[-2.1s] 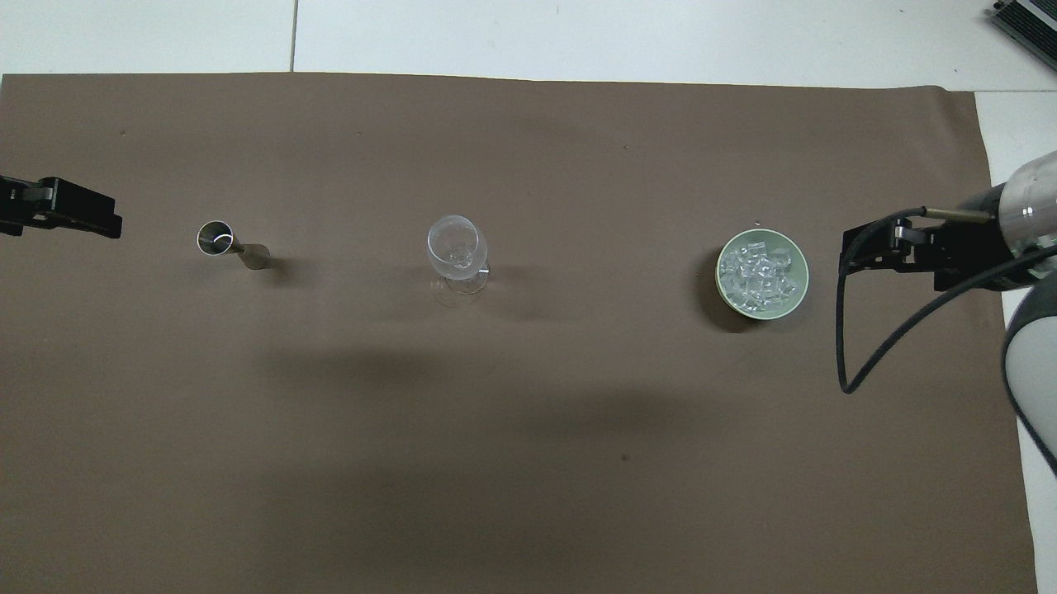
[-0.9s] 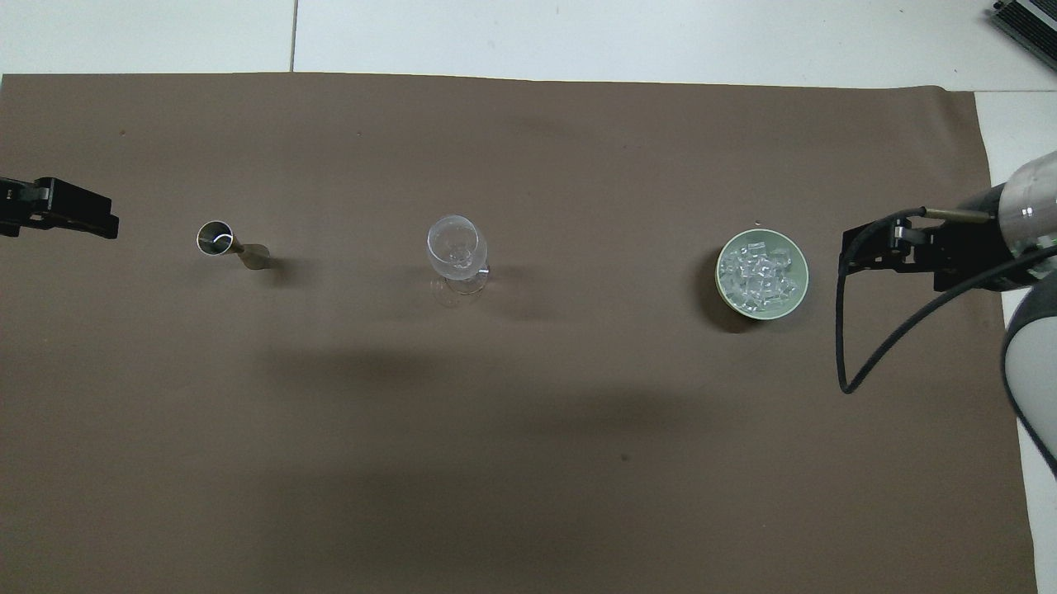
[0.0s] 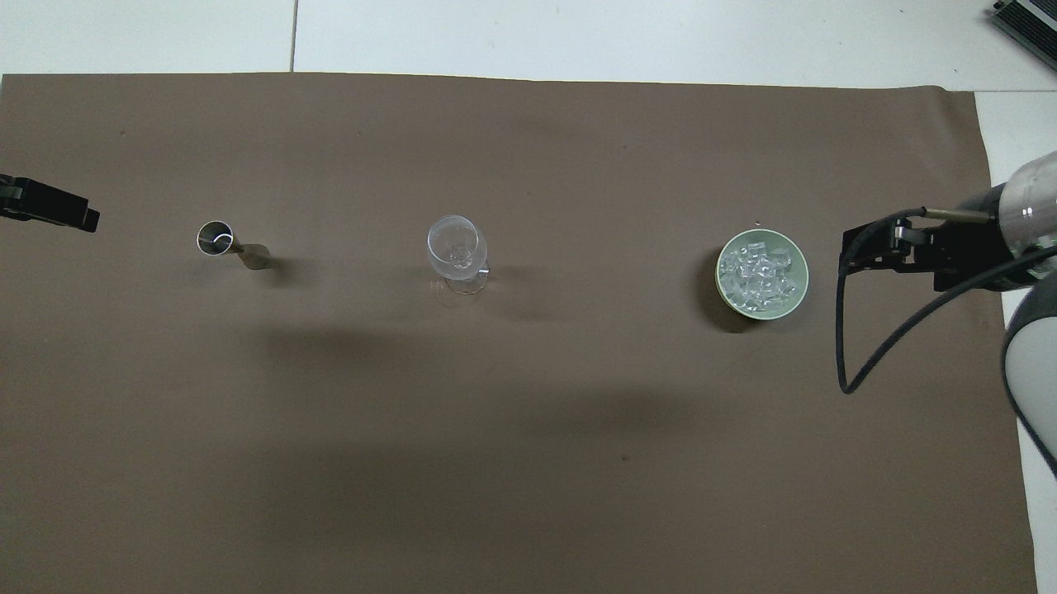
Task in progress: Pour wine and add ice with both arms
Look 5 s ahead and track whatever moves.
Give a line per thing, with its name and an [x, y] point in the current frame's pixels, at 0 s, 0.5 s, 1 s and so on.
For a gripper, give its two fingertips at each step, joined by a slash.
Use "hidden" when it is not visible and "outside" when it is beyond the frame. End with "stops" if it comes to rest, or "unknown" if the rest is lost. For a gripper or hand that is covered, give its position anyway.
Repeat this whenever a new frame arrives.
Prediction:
robot's left gripper: [88, 220]/[6, 207] [68, 224]/[7, 199] [74, 242]/[44, 206] [86, 258]/[72, 210] [140, 271]/[134, 219] [182, 281]/[179, 225] [217, 281]/[215, 227] [225, 271]/[220, 215] [230, 274]/[224, 218] [239, 271]/[232, 218] [243, 268]/[237, 218]

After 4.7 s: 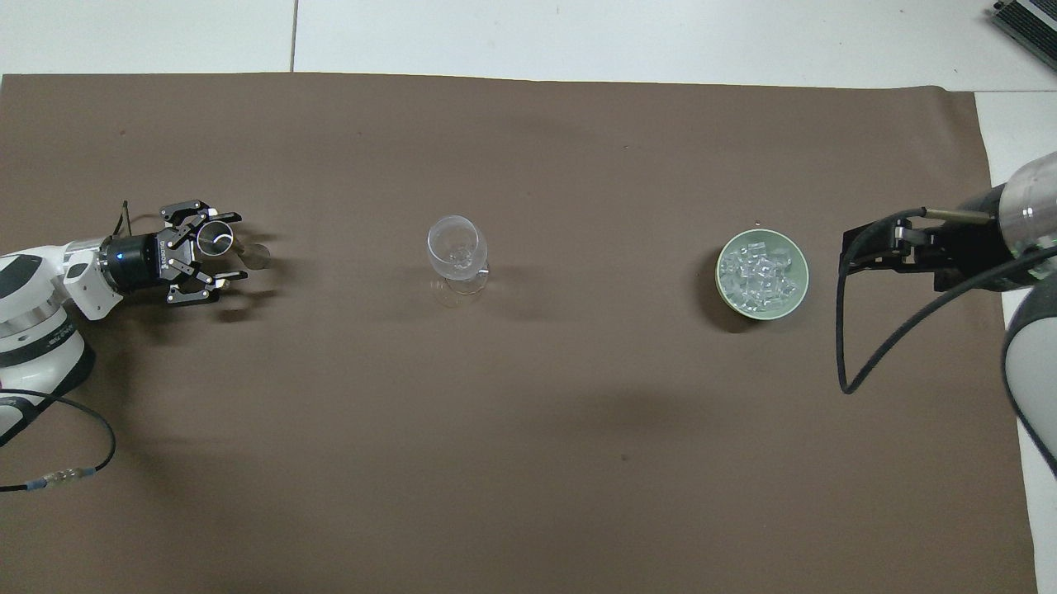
steel jigger: [233, 248] [233, 248] [233, 248] [233, 246] [231, 241] [244, 217] [267, 198] [325, 200] [365, 204] [382, 207] [385, 212]
robot's left gripper: [242, 270]/[235, 217] [243, 267]/[237, 219] [245, 257]/[242, 230] [244, 251]/[242, 236] [244, 245]/[242, 232] [235, 219]/[233, 204] [284, 205]/[283, 190] [338, 206]/[336, 191] [378, 211]/[377, 196] [399, 215]/[397, 200] [389, 215]/[386, 200]

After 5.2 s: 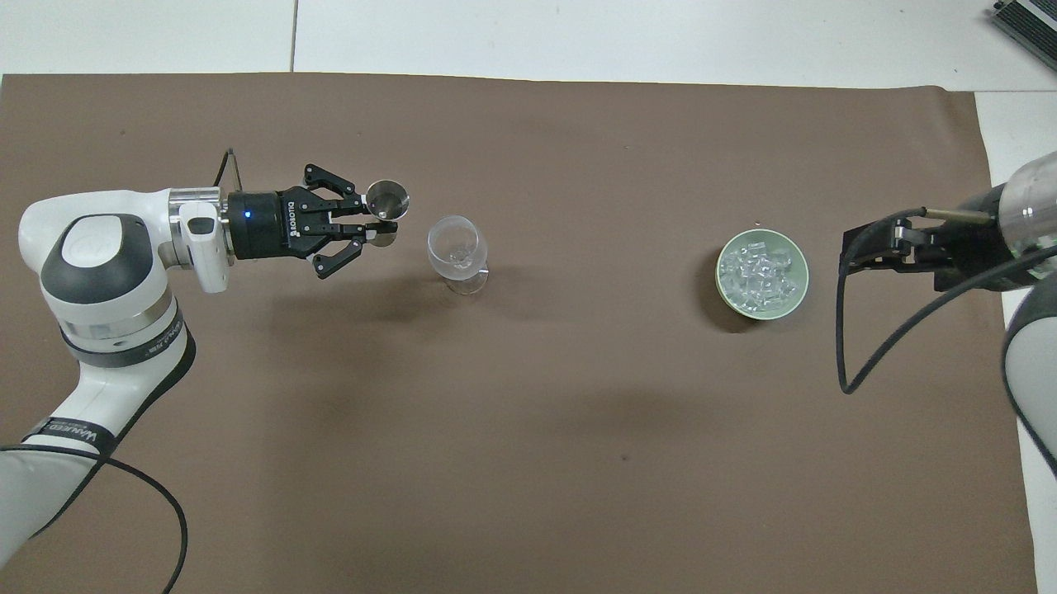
steel jigger: [385, 214] [394, 222] [397, 225] [397, 227] [399, 231] [404, 232] stops
robot's left gripper: [393, 221]/[390, 205] [400, 228]/[398, 213] [403, 231]/[401, 216] [399, 233]/[396, 218] [401, 238]/[399, 223] stops

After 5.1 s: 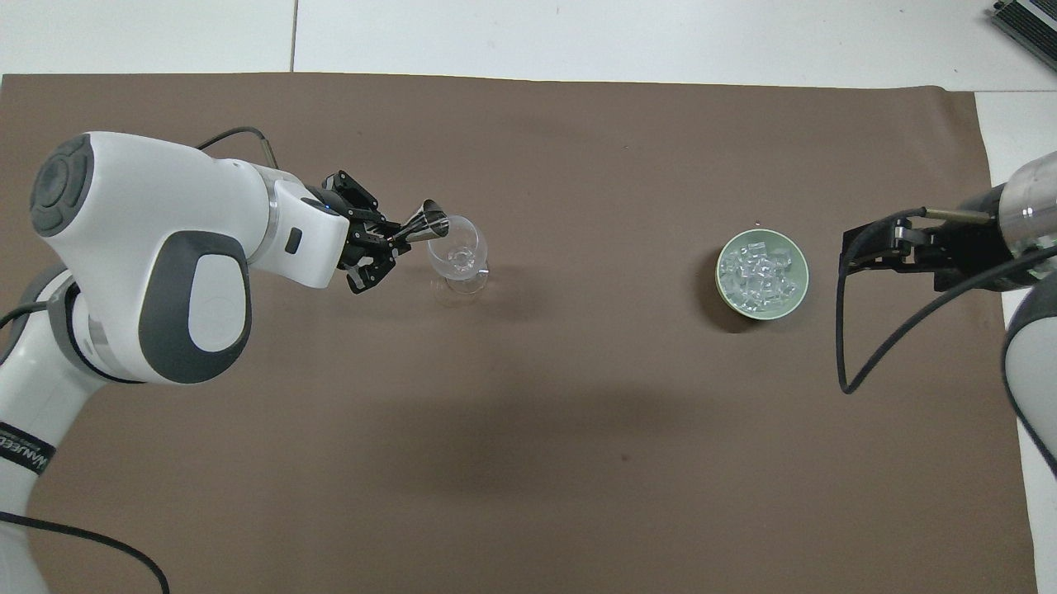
steel jigger: [411, 229] [405, 231] [408, 233] [407, 232] [410, 233] [415, 235] [403, 228] hidden hidden [361, 183] [248, 166]
robot's left gripper: [401, 243]/[397, 228] [392, 244]/[388, 229] [395, 245]/[391, 230] [393, 247]/[389, 231] [394, 249]/[389, 234] [402, 257]/[397, 242] [386, 248]/[380, 232] [385, 238]/[379, 222] [388, 231]/[383, 215] [344, 206]/[337, 189] [236, 187]/[233, 170]

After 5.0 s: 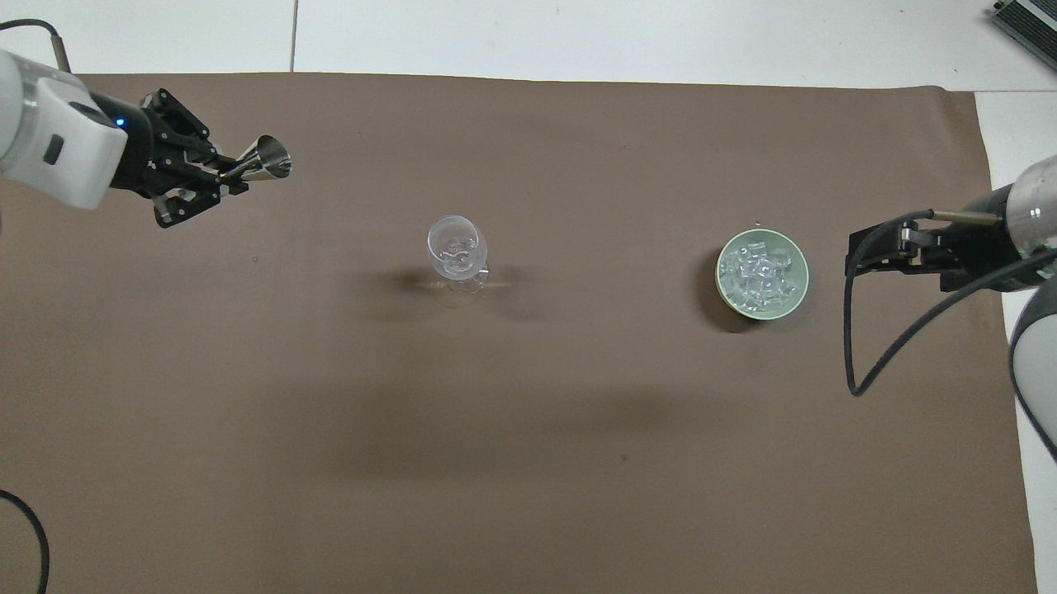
steel jigger: [249, 165] [174, 214] [157, 260] [192, 275] [209, 283] stops
clear ice cube: [755, 262] [755, 262] [755, 262] [755, 262] [755, 262] [755, 262] [755, 262] [755, 262] [755, 262] [765, 259] [785, 251]
robot's left gripper: [237, 186]/[234, 169] [183, 225]/[183, 209] [170, 269]/[170, 255] [209, 283]/[209, 269] [223, 288]/[223, 275] [223, 287]/[222, 274] [221, 288]/[221, 271] [183, 298]/[180, 252] [94, 302]/[93, 237] [46, 283]/[48, 209] [78, 273]/[45, 213]
robot's right gripper: [941, 281]/[852, 267] [947, 276]/[855, 269] [945, 276]/[854, 270] [943, 272]/[852, 265] [868, 237]/[792, 231] [807, 256]/[747, 254] [794, 266]/[741, 267] [789, 265]/[741, 265] [776, 267]/[748, 267] [786, 260]/[768, 260] [815, 252]/[794, 251]

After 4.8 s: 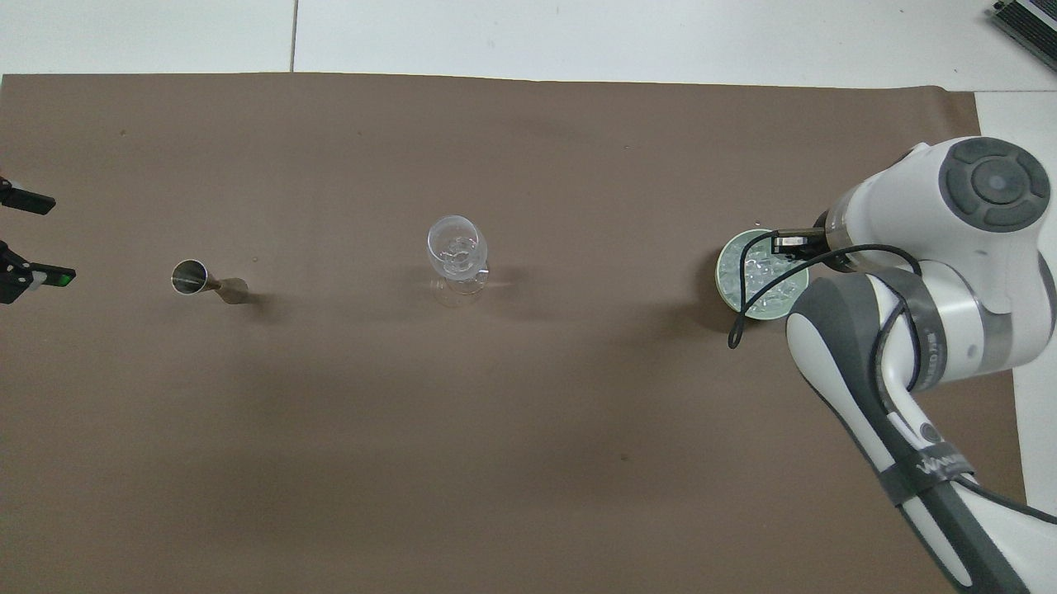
clear ice cube: [783, 254] [791, 244] [793, 232] [748, 225] [608, 236] [472, 250] [460, 249] [451, 251] hidden hidden hidden
robot's left gripper: [66, 274]/[46, 208] [101, 261]/[32, 229] [108, 262]/[17, 272] [110, 271]/[14, 278] [114, 255]/[20, 261] [117, 254]/[24, 261] [117, 253]/[25, 261] [110, 251]/[17, 259] [107, 246]/[15, 255] [100, 239]/[6, 248] [111, 239]/[20, 248]
robot's right gripper: [812, 256]/[792, 255] [817, 246]/[796, 245] [819, 230]/[797, 229] [762, 216]/[740, 214] [611, 228]/[588, 222] [495, 246]/[472, 240] [490, 245]/[467, 240] [477, 239]/[456, 236] [460, 245]/[440, 243] stops

